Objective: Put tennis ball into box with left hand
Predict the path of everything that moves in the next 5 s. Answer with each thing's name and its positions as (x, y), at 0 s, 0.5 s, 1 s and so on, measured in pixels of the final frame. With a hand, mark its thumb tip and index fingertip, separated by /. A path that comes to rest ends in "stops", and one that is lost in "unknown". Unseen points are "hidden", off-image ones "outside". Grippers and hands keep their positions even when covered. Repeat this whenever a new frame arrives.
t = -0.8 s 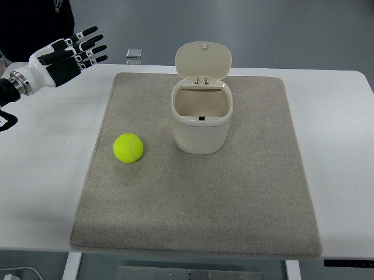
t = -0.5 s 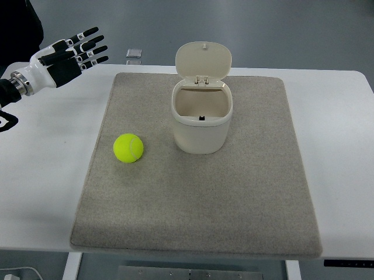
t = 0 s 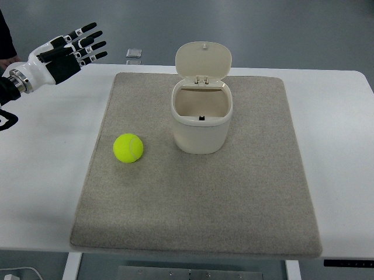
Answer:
yellow tennis ball: (128, 148) (128, 148) (128, 148) (128, 148) (128, 148) (128, 148) (129, 148) (131, 147) (131, 144) (137, 122) (155, 95)
left robot hand: (93, 40)/(96, 24) (105, 66)/(109, 33) (107, 110)/(129, 72) (110, 146)/(146, 107) (114, 158)/(153, 126) (116, 163)/(150, 138) (118, 160)/(146, 143) (121, 157)/(148, 142) (121, 154)/(147, 139) (126, 132)/(154, 116) (141, 104)/(174, 89)

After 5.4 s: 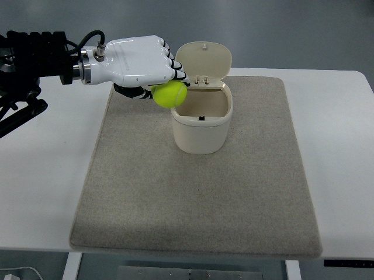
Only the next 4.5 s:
yellow tennis ball: (169, 91) (194, 95) (196, 96) (194, 97) (196, 105) (206, 118) (213, 120) stops
left robot hand: (153, 96)/(189, 85) (177, 100)/(215, 88) (181, 102)/(216, 89) (179, 104)/(213, 90) (179, 104)/(217, 88) (169, 104)/(217, 81) (148, 98)/(192, 58) (121, 79)/(146, 26) (85, 54)/(90, 16) (71, 44)/(79, 23)

